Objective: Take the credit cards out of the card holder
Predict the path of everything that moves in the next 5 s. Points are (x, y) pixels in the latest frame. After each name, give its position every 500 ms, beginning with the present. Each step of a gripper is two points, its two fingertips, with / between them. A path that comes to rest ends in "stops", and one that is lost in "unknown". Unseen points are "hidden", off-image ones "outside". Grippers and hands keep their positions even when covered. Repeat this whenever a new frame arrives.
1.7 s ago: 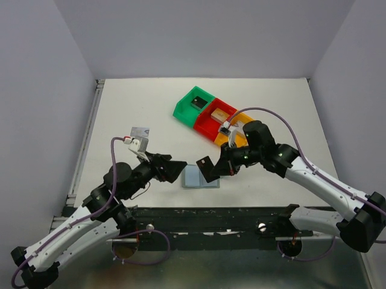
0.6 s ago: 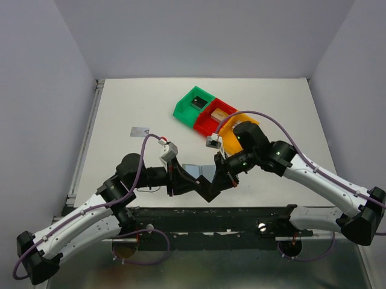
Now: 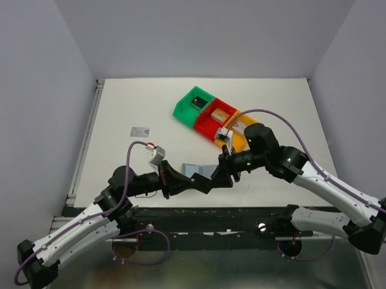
black credit card: (201, 183) (190, 170) (187, 166) (186, 164) (186, 164) (186, 163) (174, 153) (161, 142) (158, 134) stops
robot's left gripper: (196, 183)/(196, 183) (183, 169)/(183, 169) (181, 167)/(181, 167) (181, 165)/(183, 172) (180, 165)/(182, 169) (181, 165)/(181, 166) (175, 160)/(175, 160) (155, 140)/(155, 140) (158, 133)/(158, 133) (157, 133)/(157, 133) (156, 130)/(156, 130)
robot's right gripper: (209, 185)/(212, 178) (201, 173)/(205, 168) (196, 166)/(197, 164) (195, 163)/(195, 163) (195, 163)/(195, 163) (195, 163)/(195, 163) (198, 162)/(205, 162) (210, 167)/(220, 163) (212, 173)/(223, 168) stops

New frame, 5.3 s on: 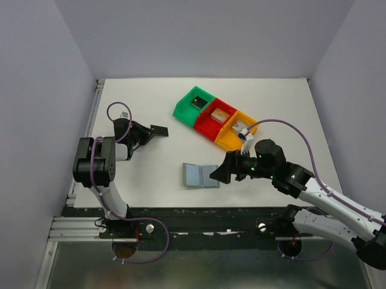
robot's left gripper: (156, 131)/(156, 131) (156, 133)/(157, 131) (155, 137)/(158, 133) (154, 135)/(158, 130) (154, 135)/(158, 130) (152, 138)/(157, 133) (150, 138)/(155, 133) (165, 138)/(173, 135) (184, 164)/(192, 164) (181, 166)/(189, 166) (183, 168)/(191, 168)
robot's right gripper: (211, 175)/(223, 170) (211, 175)/(223, 170) (211, 174)/(224, 169) (213, 174)/(225, 168) (213, 173)/(225, 168) (213, 174)/(225, 168) (213, 174)/(225, 169) (219, 174)/(235, 171) (219, 177)/(234, 175) (223, 175)/(228, 175) (219, 172)/(219, 172)

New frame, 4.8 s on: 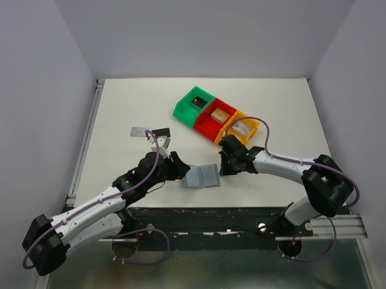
robot's left gripper: (182, 167)/(189, 167) (188, 170)/(195, 171) (195, 171)/(202, 172) (202, 175)/(209, 176) (203, 175)/(209, 176) (200, 174)/(207, 175) (199, 174)/(206, 175) (199, 176)/(205, 177) (198, 176)/(204, 177) (194, 174)/(201, 175) (192, 171)/(201, 173)
robot's right gripper: (222, 173)/(222, 173) (216, 174)/(216, 174) (214, 175)/(214, 175) (213, 174)/(213, 174) (212, 173)/(212, 173) (212, 173)/(212, 173) (212, 173)/(212, 173) (212, 173)/(212, 173) (213, 174)/(213, 174) (215, 176)/(215, 176) (215, 176)/(215, 176)

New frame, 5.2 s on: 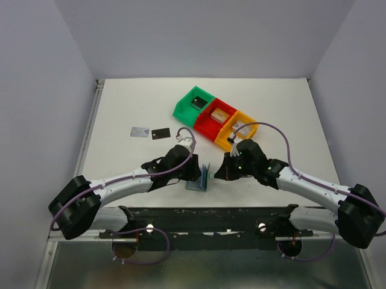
robot's left gripper: (193, 171)/(201, 173) (200, 174)/(208, 176) (204, 174)/(214, 178) (195, 173)/(205, 176) (198, 175)/(208, 178) (207, 175)/(217, 179) stops
robot's right gripper: (216, 176)/(216, 176) (223, 179)/(223, 179) (228, 183)/(228, 183) (228, 183)/(228, 183) (225, 183)/(225, 183) (223, 181)/(223, 181) stops

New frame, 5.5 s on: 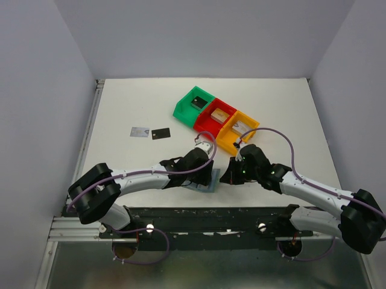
blue-green card holder: (201, 179) (201, 179) (201, 181) (213, 182) stops
gold credit card: hidden hidden (194, 181) (205, 182) stops
robot's left gripper: (201, 175)/(211, 178) (196, 172)/(206, 175) (181, 174)/(192, 176) (177, 171)/(188, 173) (191, 169)/(200, 171) (201, 174)/(207, 176) (198, 180)/(203, 181) (196, 182)/(199, 182) (196, 182)/(198, 182) (196, 177)/(200, 178) (199, 177)/(201, 177)
robot's right gripper: (221, 180)/(221, 180) (221, 180)/(221, 180) (223, 179)/(223, 179) (224, 174)/(235, 173) (224, 172)/(233, 171) (211, 183)/(216, 183) (208, 182)/(213, 183) stops

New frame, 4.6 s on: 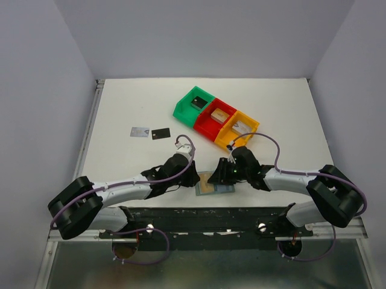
robot's right gripper: (208, 181)/(213, 182) (209, 182)/(213, 183) (208, 182)/(212, 183) (207, 183)/(211, 185) (205, 184)/(209, 185) (205, 183)/(209, 184) (205, 182)/(209, 183) (205, 180)/(208, 181) (203, 180)/(206, 181) (201, 180)/(204, 181) (198, 178)/(202, 180)

